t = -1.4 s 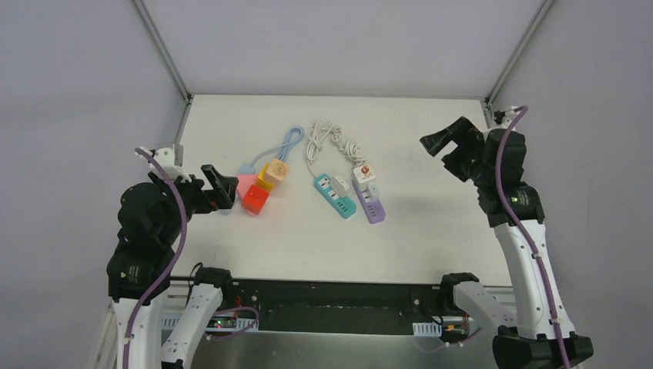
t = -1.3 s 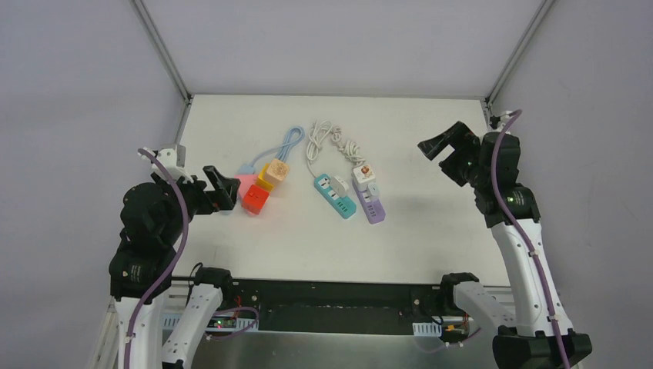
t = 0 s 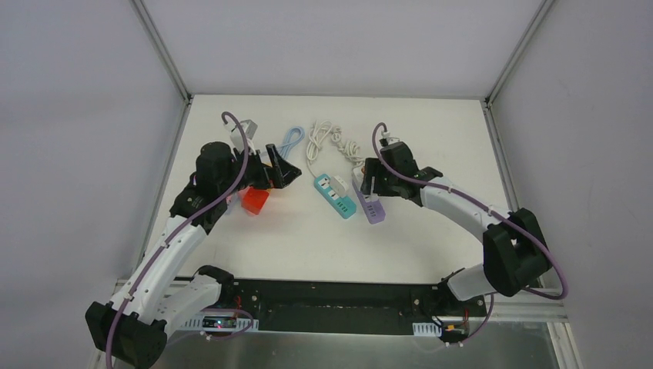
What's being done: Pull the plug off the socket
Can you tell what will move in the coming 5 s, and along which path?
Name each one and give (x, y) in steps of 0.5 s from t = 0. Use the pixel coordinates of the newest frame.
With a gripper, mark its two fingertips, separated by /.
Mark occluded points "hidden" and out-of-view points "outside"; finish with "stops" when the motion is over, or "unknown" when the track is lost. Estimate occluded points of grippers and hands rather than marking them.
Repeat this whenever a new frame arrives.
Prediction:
robot's left gripper: (279, 169)/(301, 169) (279, 173)/(301, 173) (307, 200)/(327, 200) (334, 213)/(351, 212) (354, 215)/(363, 213) (357, 221)/(362, 220) (357, 222)/(360, 221) (357, 223)/(361, 221) (356, 225)/(365, 221) (358, 223)/(371, 217) (361, 223)/(366, 220)
robot's right gripper: (363, 188)/(383, 189) (368, 188)/(376, 188) (364, 196)/(377, 197) (366, 197)/(373, 198) (366, 198)/(373, 198) (365, 198)/(372, 199) (368, 200)/(375, 201) (368, 201)/(375, 202) (362, 202)/(377, 203) (368, 204)/(374, 205) (369, 204)/(376, 205)

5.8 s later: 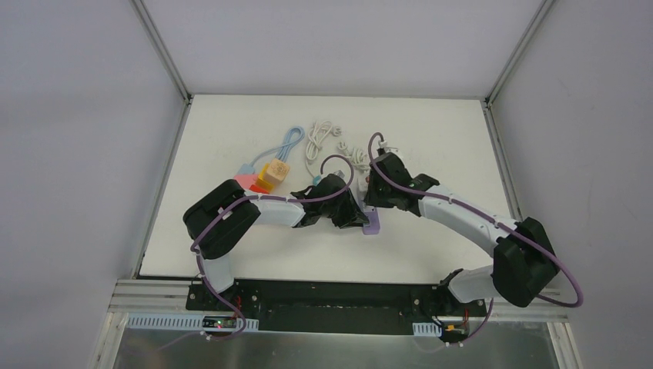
purple power strip: (369, 209) (368, 209) (368, 209) (368, 209) (368, 209) (368, 209) (365, 215) (357, 226) (353, 229) (348, 232) (345, 235)
small white charger plug: (371, 202) (415, 178) (418, 185) (417, 188) hidden hidden hidden hidden hidden hidden hidden
white cube adapter with orange print: (366, 184) (367, 184) (367, 184) (367, 184) hidden hidden hidden (362, 204) (360, 208) (358, 212) (357, 213)
flat white plug adapter: hidden hidden (339, 186) (339, 186) (339, 186) (339, 186) (338, 187) (337, 189) (333, 192) stops
robot's left gripper: (362, 222)/(366, 221) (355, 222)/(371, 217) (332, 203)/(352, 201) (311, 198)/(338, 196) (303, 198)/(330, 196) (294, 202)/(321, 200) (304, 214)/(330, 215) (336, 229)/(355, 227) (342, 238)/(353, 238) (337, 240)/(346, 239) (333, 238)/(341, 238)
robot's right gripper: (368, 199)/(375, 200) (416, 173)/(422, 176) (417, 181)/(420, 186) (418, 177)/(431, 198) (378, 165)/(403, 176) (358, 182)/(384, 185) (360, 186)/(378, 189) (354, 202)/(371, 207) (351, 204)/(369, 212) stops

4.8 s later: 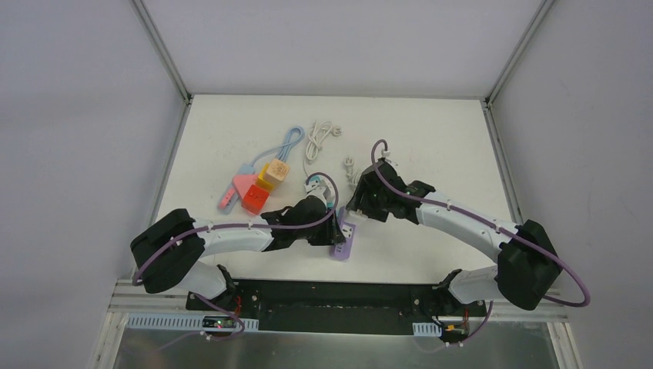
purple power strip: (345, 234) (345, 235) (345, 235) (344, 234) (373, 209) stops
teal power strip: (324, 202) (324, 202) (323, 202) (322, 202) (320, 201) (320, 201) (320, 201) (320, 201) (320, 201) (320, 201) (330, 216)
white cube adapter with orange print: (356, 213) (359, 211) (362, 209) (386, 197) (423, 196) (418, 206) (421, 208) (421, 208) (421, 208) (421, 208) hidden
flat white plug adapter: (329, 194) (328, 194) (328, 194) (327, 193) hidden hidden hidden (324, 192) (324, 192) (324, 192) (335, 209)
robot's left gripper: (333, 238)/(342, 238) (334, 239)/(342, 239) (336, 241)/(344, 240) (335, 241)/(343, 240) (366, 214)/(373, 213) (361, 214)/(384, 210) (341, 200)/(367, 201) (293, 214)/(322, 214) (272, 219)/(298, 214) (275, 213)/(301, 205) (293, 214)/(314, 207)
robot's right gripper: (350, 207)/(366, 213) (350, 209)/(365, 215) (356, 203)/(370, 210) (383, 189)/(397, 198) (414, 190)/(425, 202) (415, 195)/(428, 212) (423, 191)/(440, 212) (398, 183)/(412, 198) (333, 190)/(355, 194) (325, 189)/(332, 189) (337, 205)/(340, 205)

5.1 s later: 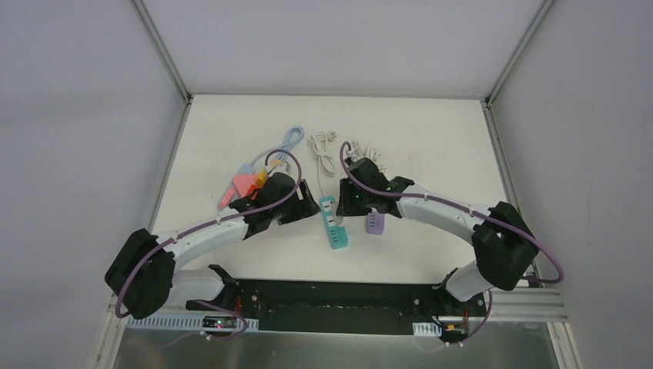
flat white plug adapter: (339, 215) (339, 216) (336, 216) (334, 214) (356, 193) (399, 171) (429, 159) (430, 166) (427, 169) hidden (425, 169)
robot's left gripper: (301, 213)/(319, 208) (313, 210)/(327, 206) (319, 211)/(327, 209) (322, 209)/(326, 209) (317, 211)/(322, 211) (308, 188)/(318, 188) (249, 181)/(276, 177) (239, 189)/(270, 183) (234, 188)/(264, 178) (233, 191)/(257, 177) (243, 204)/(260, 192)
robot's right gripper: (338, 213)/(344, 212) (337, 215)/(346, 215) (336, 217)/(339, 217) (336, 215)/(339, 216) (346, 197)/(350, 198) (409, 165)/(412, 168) (430, 152)/(432, 155) (427, 164)/(431, 172) (434, 161)/(443, 178) (404, 167)/(416, 181) (358, 186)/(372, 195)

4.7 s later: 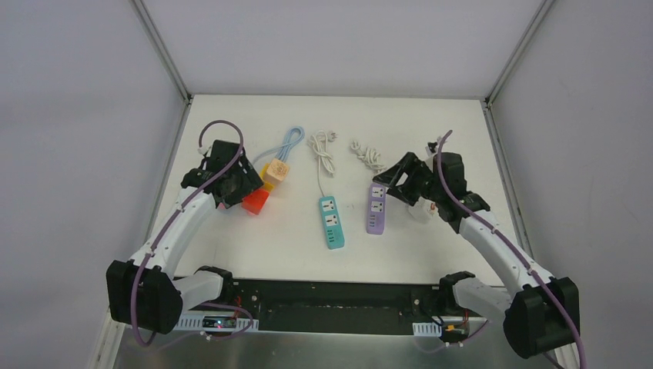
beige cube adapter: (276, 171) (278, 170) (278, 169) (279, 172) (283, 178) (296, 186) (299, 188) stops
yellow cube socket: (267, 178) (267, 177) (269, 177) (270, 178) (276, 182) (288, 189) (290, 191) stops
red cube adapter: (255, 200) (256, 199) (258, 198) (259, 199) (265, 204) (280, 214) stops
pink triangular socket: hidden hidden hidden hidden (254, 194) (265, 204) stops
light blue power strip with pink plug: (237, 189) hidden (238, 190) (239, 191) (244, 197) (254, 208) stops
robot's left gripper: (242, 197)/(260, 184) (247, 200)/(261, 191) (239, 186)/(256, 175) (227, 195)/(248, 182) (240, 196)/(261, 184) (268, 188)/(283, 178) (277, 187)/(287, 180) (282, 190)/(286, 188) (280, 190)/(283, 189) stops
robot's right gripper: (374, 179)/(387, 190) (337, 190)/(353, 197) (293, 176)/(315, 182) (271, 163)/(293, 169) (279, 170)/(296, 174) (292, 181)/(313, 182) (293, 182)/(311, 183) (293, 182)/(312, 183) (290, 186)/(311, 188) (291, 185)/(309, 188) (288, 185)/(306, 186)

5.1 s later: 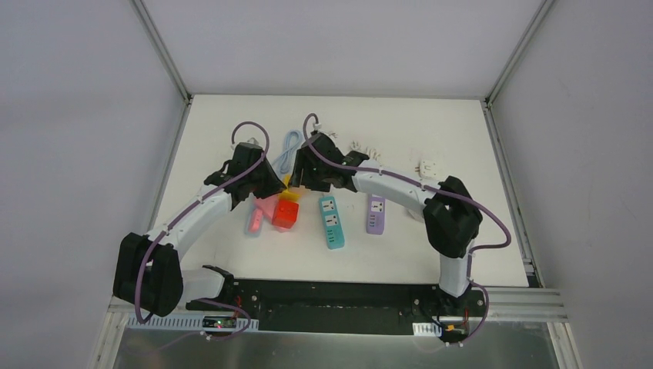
beige cube adapter: (301, 186) (300, 185) hidden hidden hidden hidden hidden (357, 162) (401, 209) (399, 229) (403, 228)
robot's left gripper: (278, 190)/(281, 189) (279, 191)/(281, 189) (280, 191)/(281, 190) (282, 191)/(283, 190) (283, 191)/(284, 190) (283, 192)/(285, 191) (285, 192)/(286, 191) (281, 193)/(288, 189) (263, 197)/(287, 185) (251, 196)/(277, 183) (251, 197)/(277, 184)
robot's right gripper: (291, 184)/(308, 187) (290, 184)/(308, 186) (292, 184)/(310, 186) (293, 185)/(311, 186) (293, 185)/(312, 185) (294, 186)/(313, 185) (299, 185)/(317, 184) (353, 165)/(370, 170) (393, 206)/(410, 215) (390, 226)/(406, 236) (394, 223)/(419, 238)

